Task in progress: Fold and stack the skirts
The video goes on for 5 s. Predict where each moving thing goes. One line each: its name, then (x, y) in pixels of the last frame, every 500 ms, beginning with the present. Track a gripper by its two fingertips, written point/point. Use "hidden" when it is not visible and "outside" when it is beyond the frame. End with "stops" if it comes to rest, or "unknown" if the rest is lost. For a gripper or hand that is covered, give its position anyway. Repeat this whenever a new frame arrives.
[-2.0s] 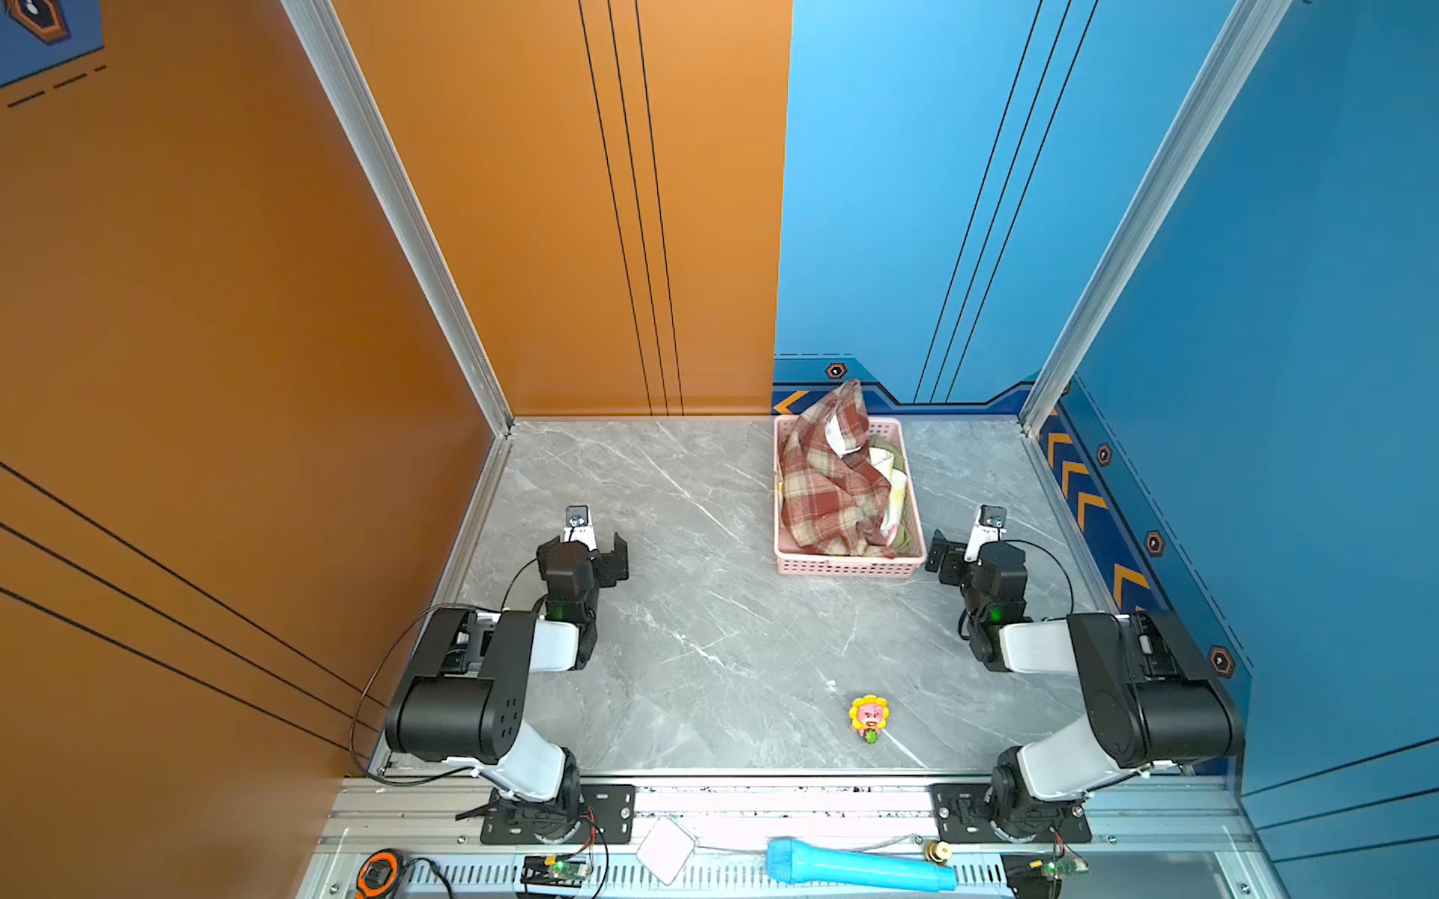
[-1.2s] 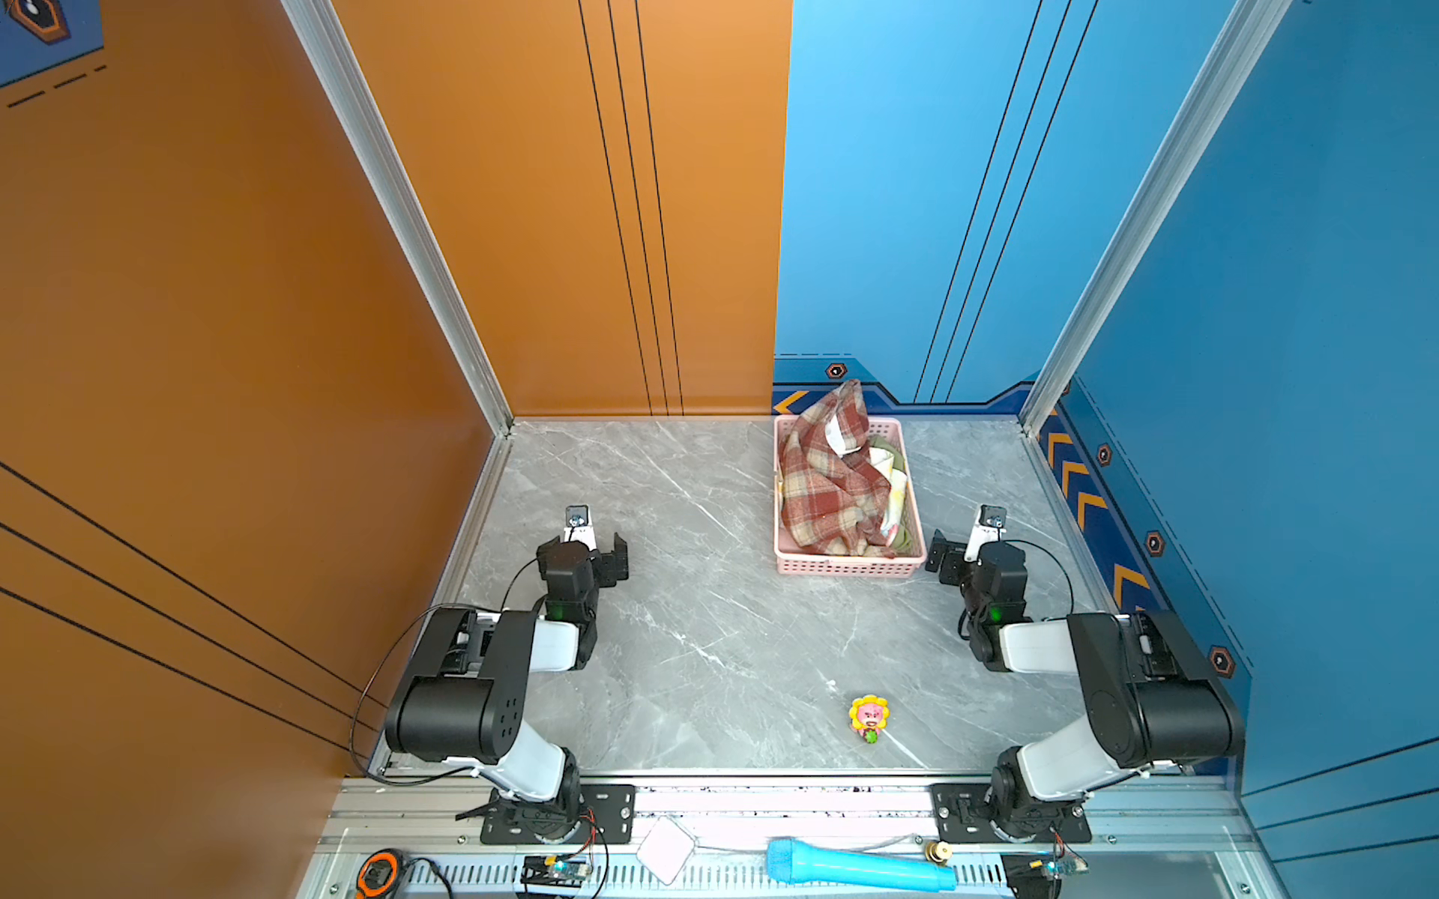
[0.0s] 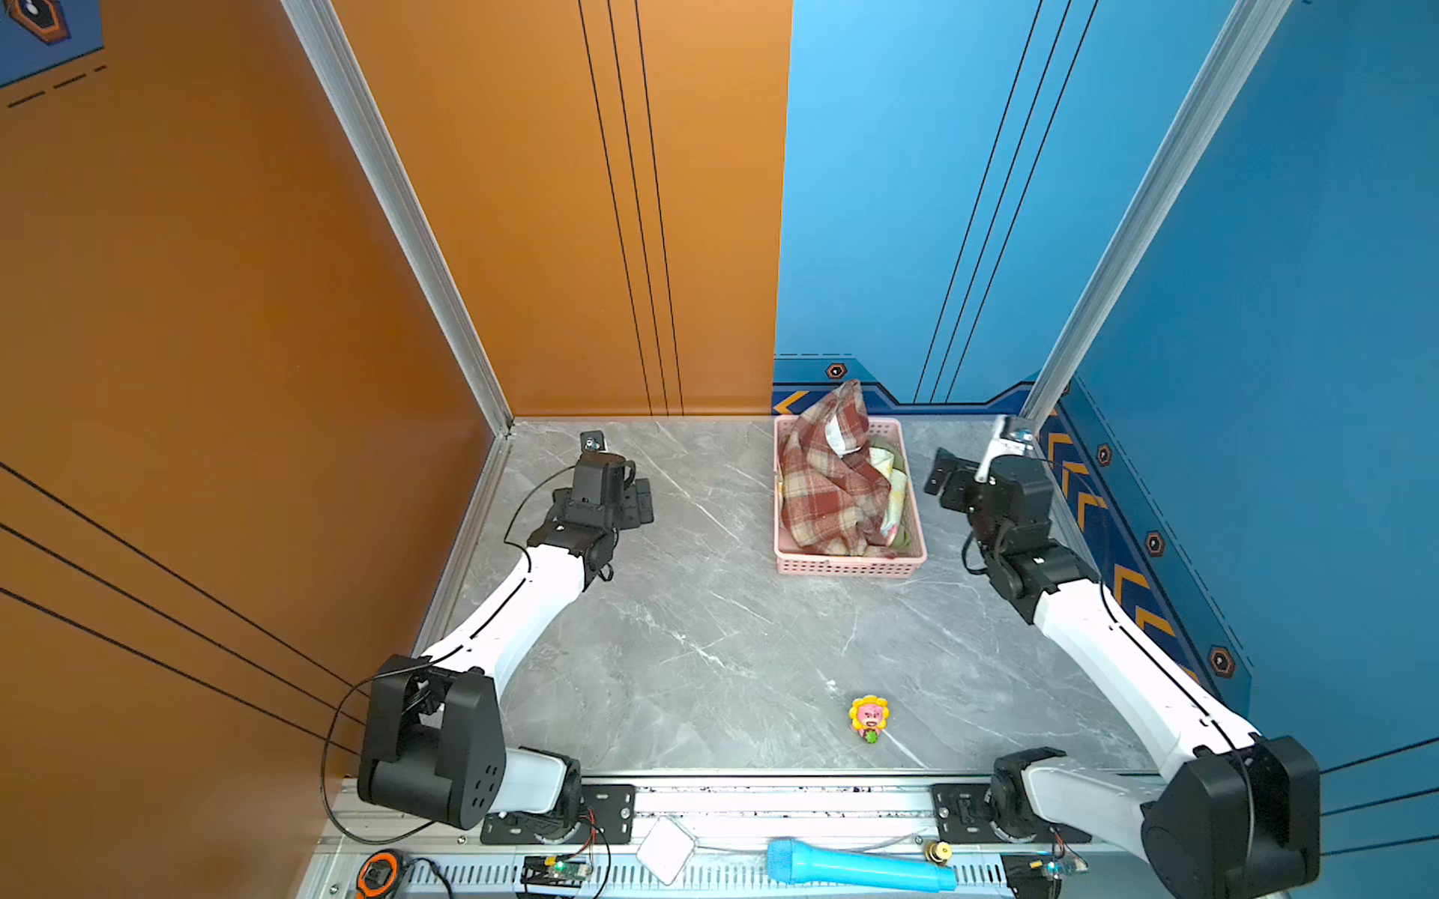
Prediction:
red plaid skirt: (827, 479) (827, 479) (832, 472) (868, 445) (888, 436) (898, 434) (904, 436) (904, 436) (911, 436) (938, 434) (950, 431)
pink plastic basket: (848, 499) (848, 499) (850, 494) (881, 461) (906, 449) (909, 447) (911, 447) (911, 447) (913, 447) (935, 443) (951, 443)
pastel floral skirt: (877, 494) (877, 494) (879, 490) (895, 445) hidden hidden (908, 456) (908, 456) (913, 456) hidden hidden
robot's left gripper: (580, 497)/(636, 489) (596, 529)/(651, 523) (586, 530)/(641, 520) (590, 532)/(644, 521) (595, 533)/(648, 522) (601, 528)/(655, 517) stops
robot's right gripper: (940, 453)/(1000, 467) (756, 528)/(806, 508) (777, 540)/(819, 513) (874, 527)/(921, 507) (956, 505)/(1009, 500) (838, 470)/(888, 462) (794, 471)/(829, 464) (814, 463)/(842, 457) (820, 462)/(837, 455) (845, 468)/(863, 460) (871, 477)/(899, 466)

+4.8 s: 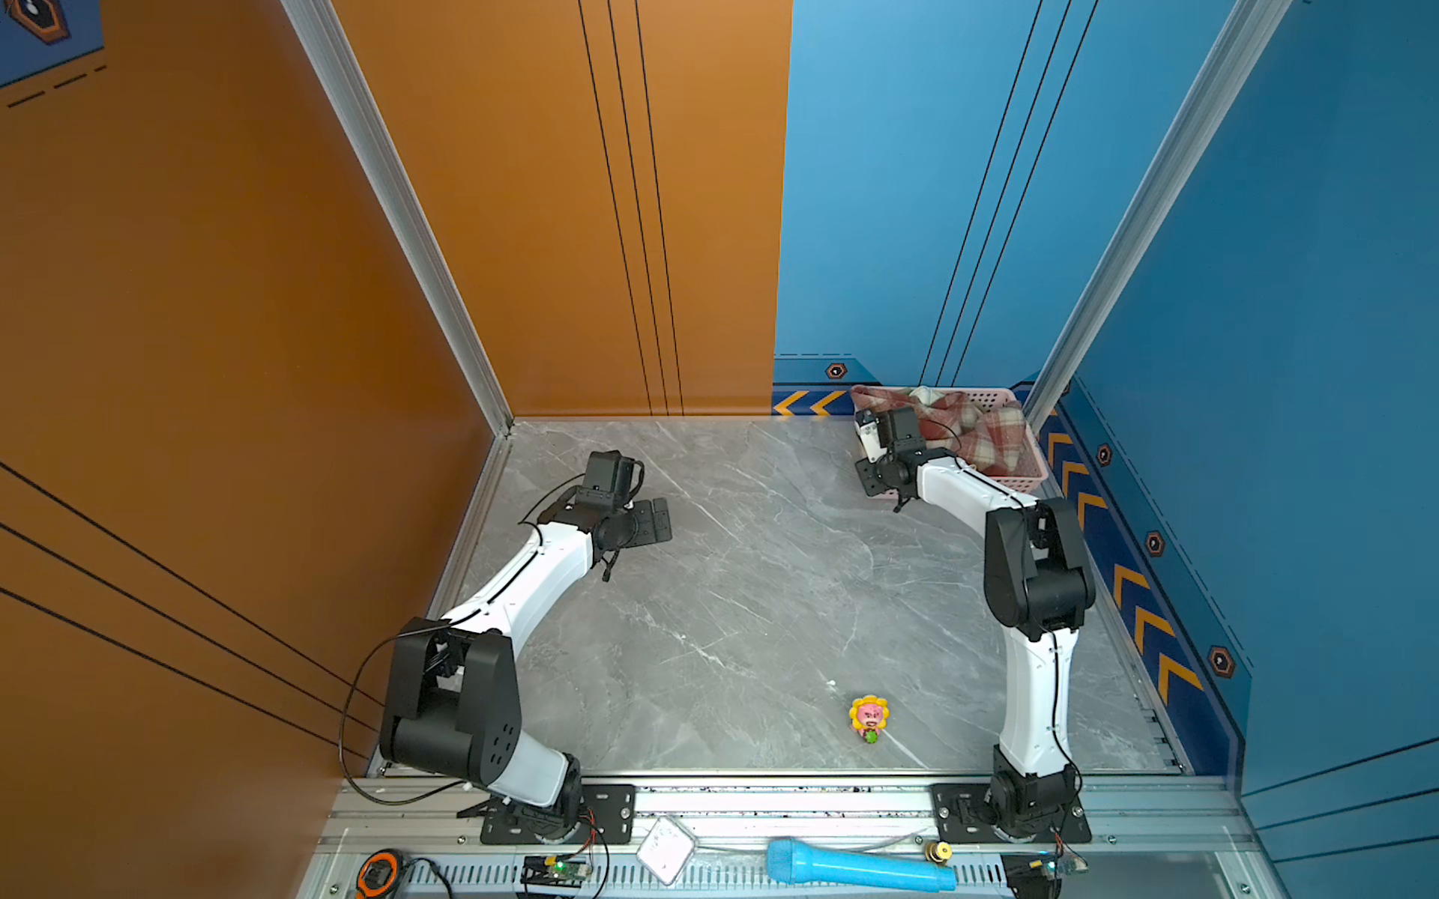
red plaid skirt: (951, 432) (949, 429) (941, 431) (927, 426) (927, 411) (885, 410) (814, 447) (753, 475) (750, 500) (770, 547) (771, 548)
robot's left gripper: (612, 530)/(665, 521) (616, 517)/(670, 511) (637, 519)/(690, 518) (637, 514)/(686, 505) (627, 507)/(671, 489) (606, 497)/(652, 479) (569, 496)/(614, 473) (546, 499)/(590, 471) (542, 500)/(585, 472) (604, 506)/(655, 496) (706, 485)/(752, 505)
robot's right gripper: (864, 473)/(886, 464) (861, 444)/(898, 432) (885, 408)/(935, 400) (905, 398)/(905, 398) (996, 321)/(997, 321) (844, 286)/(845, 286) (790, 302)/(791, 301) (729, 329)/(730, 329) (766, 399)/(767, 398) (835, 511)/(873, 508) (856, 551)/(896, 550)

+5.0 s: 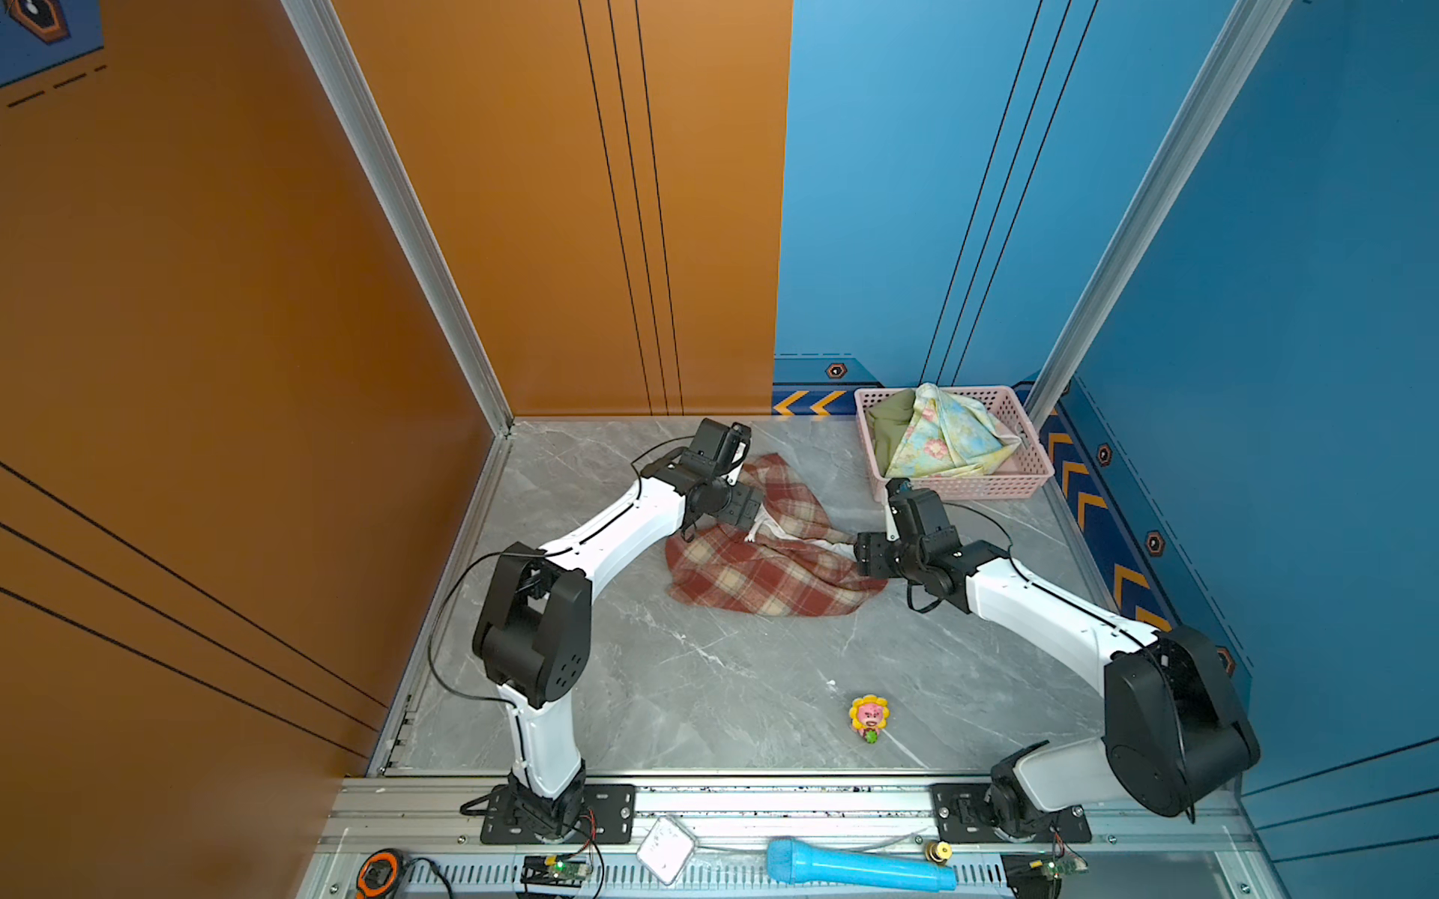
red plaid skirt: (771, 548) (768, 549) (765, 551) (763, 545) (725, 510) (684, 482) (692, 497) (700, 513) (706, 524) (723, 528) (742, 537)
robot's left gripper: (704, 485)/(751, 505) (739, 487)/(755, 496) (759, 479)/(760, 480) (756, 477)/(757, 477) (644, 380)/(645, 380) (588, 361)/(589, 361) (623, 394)/(663, 388) (601, 449)/(646, 443) (591, 505)/(637, 498) stops
robot's right gripper: (855, 548)/(895, 547) (865, 561)/(904, 566) (839, 569)/(877, 571) (843, 559)/(844, 559) (816, 478)/(818, 478) (819, 436)/(820, 436) (794, 431)/(831, 442) (794, 532)/(831, 532) (805, 604)/(827, 602) (829, 588)/(829, 588) (864, 601)/(902, 610)

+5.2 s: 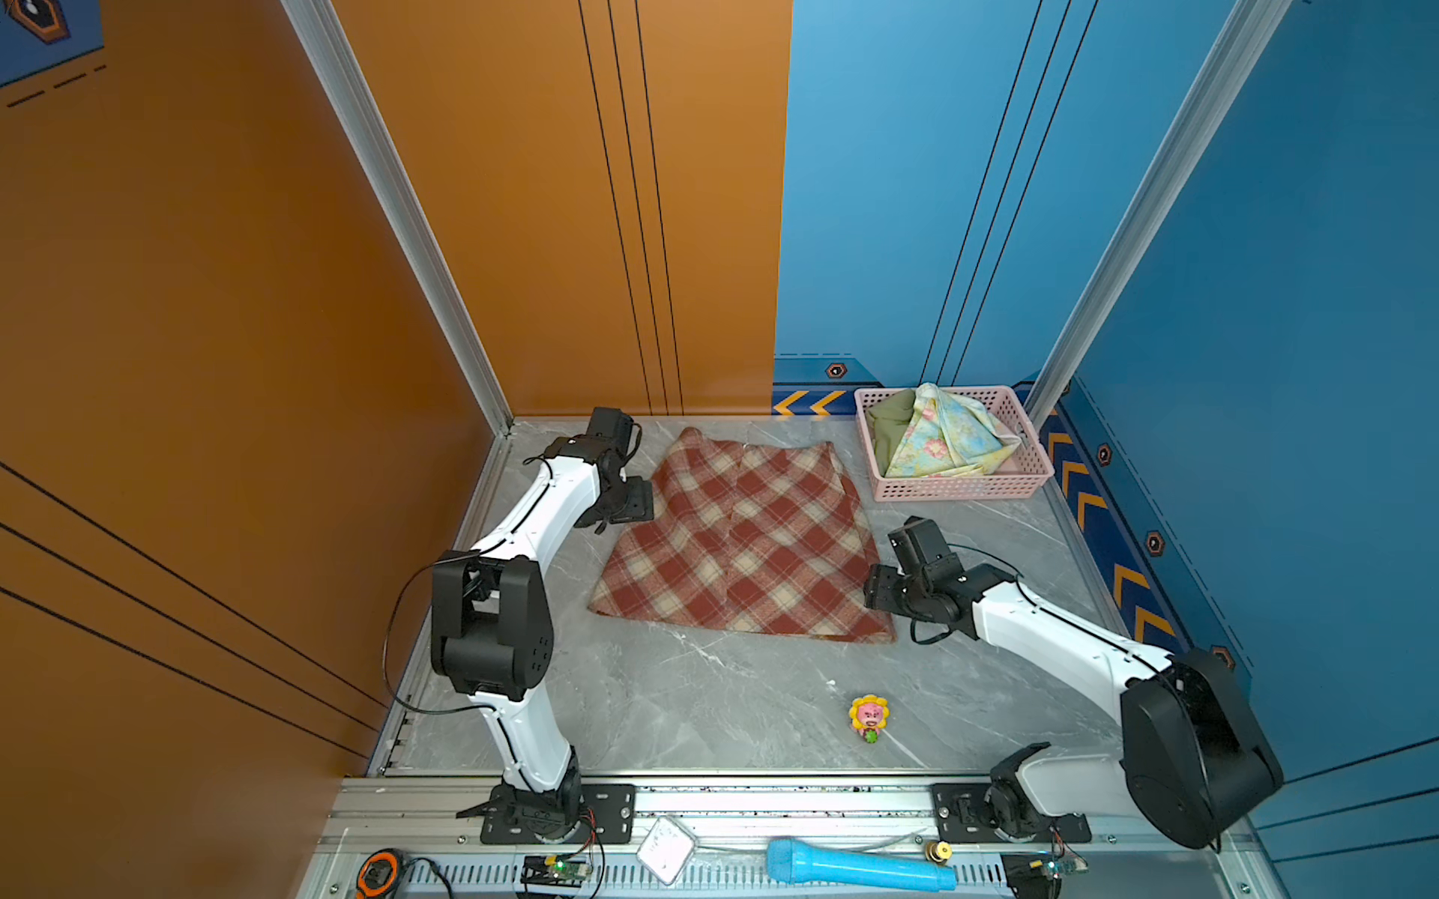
red plaid skirt: (747, 542) (741, 540) (733, 537) (697, 532) (694, 536) (696, 539) (702, 548) (707, 558) (706, 542) (704, 528) (704, 528)
robot's left gripper: (598, 518)/(644, 513) (617, 517)/(661, 514) (598, 543)/(640, 540) (559, 547)/(601, 538) (627, 540)/(669, 540) (655, 579)/(699, 584) (643, 576)/(687, 575) (645, 595)/(688, 589) (634, 566)/(672, 553) (630, 527)/(664, 510) (613, 576)/(651, 560)
robot's right gripper: (865, 589)/(902, 597) (852, 599)/(887, 603) (835, 596)/(836, 596) (725, 613)/(740, 608) (792, 504)/(821, 508) (792, 473)/(817, 481) (805, 479)/(806, 479) (829, 514)/(830, 515) (818, 542)/(819, 543) (788, 532)/(818, 548) (824, 540)/(856, 548)

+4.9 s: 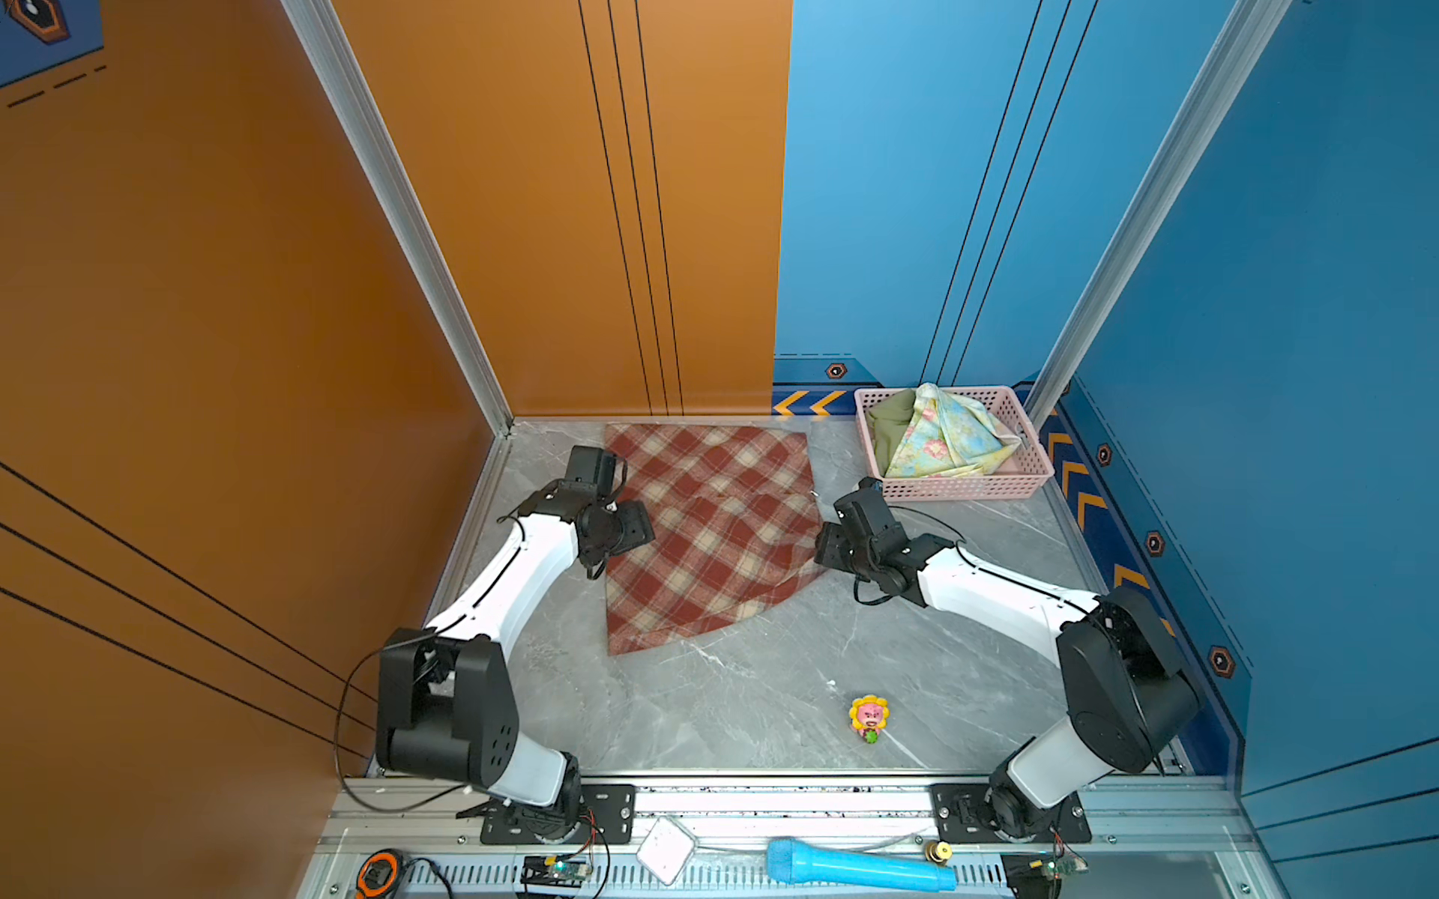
red plaid skirt: (704, 528) (704, 528) (704, 528) (704, 528) (706, 526) (717, 516) (719, 504) (708, 488) (697, 472) (711, 551) (711, 551)
robot's left gripper: (613, 546)/(651, 530) (606, 653)/(645, 637) (621, 638)/(633, 632) (625, 627)/(627, 626) (625, 626)/(626, 626) (607, 562)/(609, 561) (561, 450)/(563, 449) (545, 358)/(547, 357) (576, 503)/(577, 502) (573, 575)/(610, 553) (619, 581)/(656, 565)
robot's right gripper: (818, 540)/(850, 549) (822, 544)/(853, 549) (819, 553)/(850, 555) (813, 552)/(842, 554) (823, 551)/(824, 551) (833, 503)/(834, 503) (875, 383)/(876, 383) (823, 320)/(823, 320) (832, 442)/(833, 442) (814, 519)/(849, 518) (788, 566)/(819, 562)

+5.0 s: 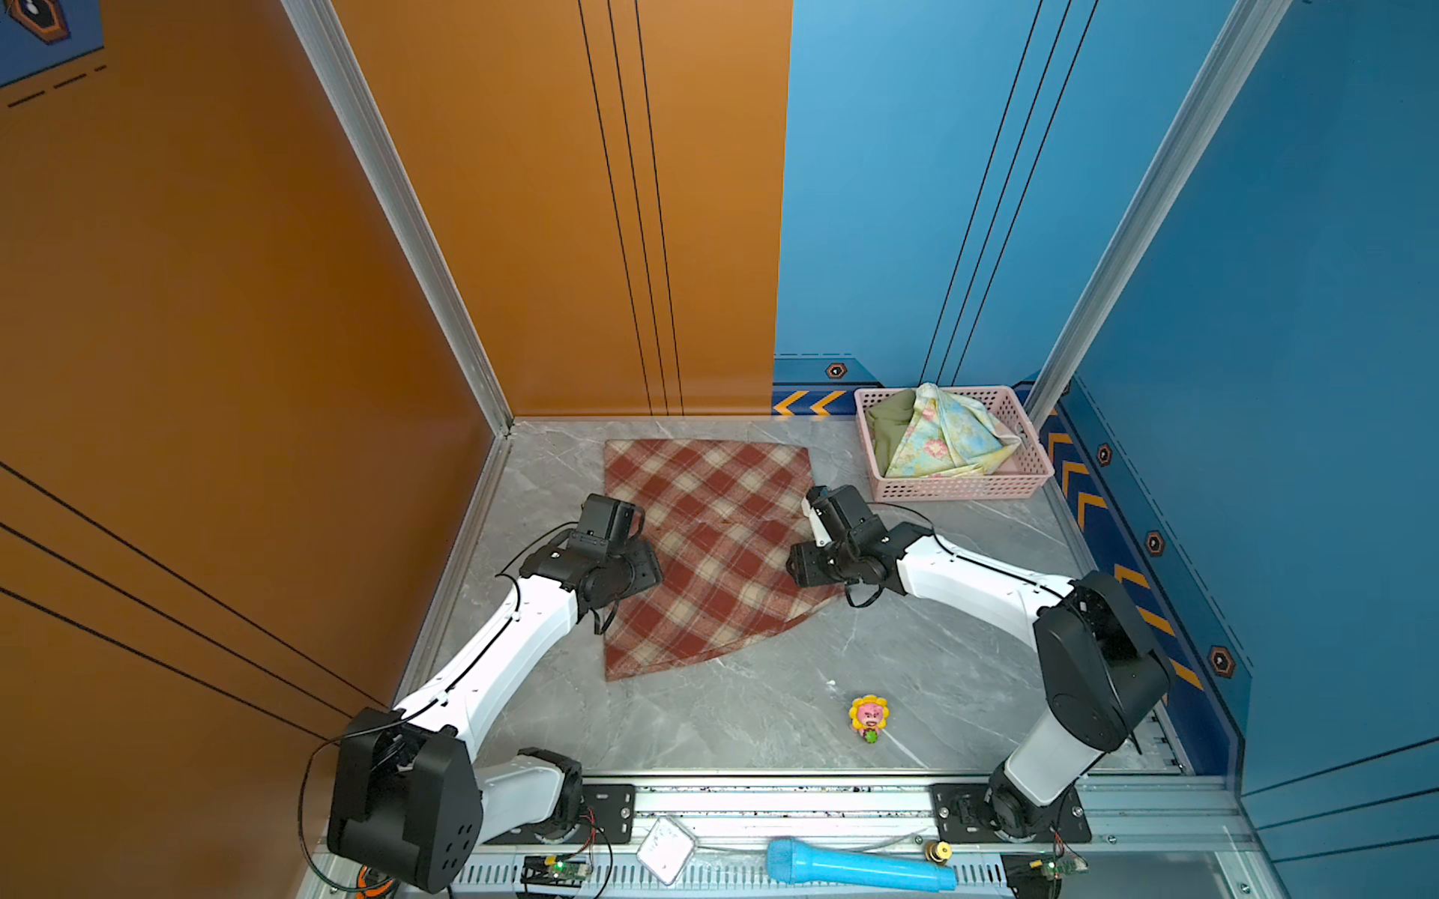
red plaid skirt: (711, 551) (711, 551) (711, 551) (711, 551) (711, 551) (711, 551) (711, 547) (712, 536) (715, 518) (728, 533) (735, 551)
robot's left gripper: (619, 581)/(656, 565) (621, 580)/(657, 564) (624, 542)/(660, 525) (606, 499)/(643, 482) (605, 459)/(637, 442) (598, 448)/(625, 429) (614, 444)/(623, 435) (619, 435)/(621, 434) (612, 397)/(614, 396) (634, 495)/(636, 494) (616, 590)/(646, 575)
robot's right gripper: (788, 566)/(819, 562) (798, 621)/(820, 614) (823, 641)/(846, 635) (789, 508)/(820, 509) (786, 453)/(818, 457) (784, 442)/(811, 451) (790, 442)/(802, 448) (793, 424)/(794, 424) (797, 400)/(798, 400) (832, 451)/(837, 452) (838, 509)/(867, 510)

